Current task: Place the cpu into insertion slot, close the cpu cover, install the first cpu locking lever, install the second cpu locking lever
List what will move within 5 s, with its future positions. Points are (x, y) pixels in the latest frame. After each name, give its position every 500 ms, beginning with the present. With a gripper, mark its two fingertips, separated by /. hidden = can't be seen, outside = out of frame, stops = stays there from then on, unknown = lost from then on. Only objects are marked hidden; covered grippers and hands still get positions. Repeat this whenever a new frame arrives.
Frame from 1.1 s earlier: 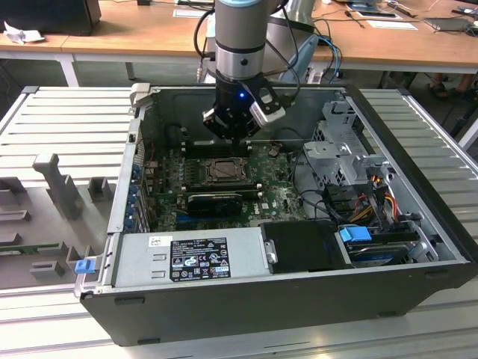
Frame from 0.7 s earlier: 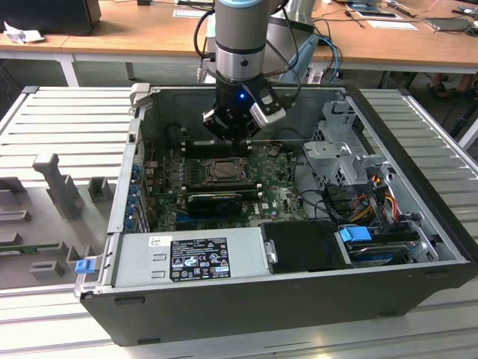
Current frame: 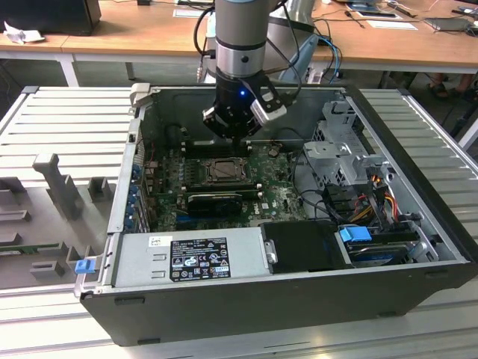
gripper: (235, 151)/(235, 151) (236, 154)/(235, 154) (234, 162)/(234, 162) (234, 169)/(234, 169) (234, 172)/(234, 172) (230, 176)/(230, 176) (219, 179)/(219, 179) (215, 183)/(215, 183) (212, 183)/(212, 183) stops

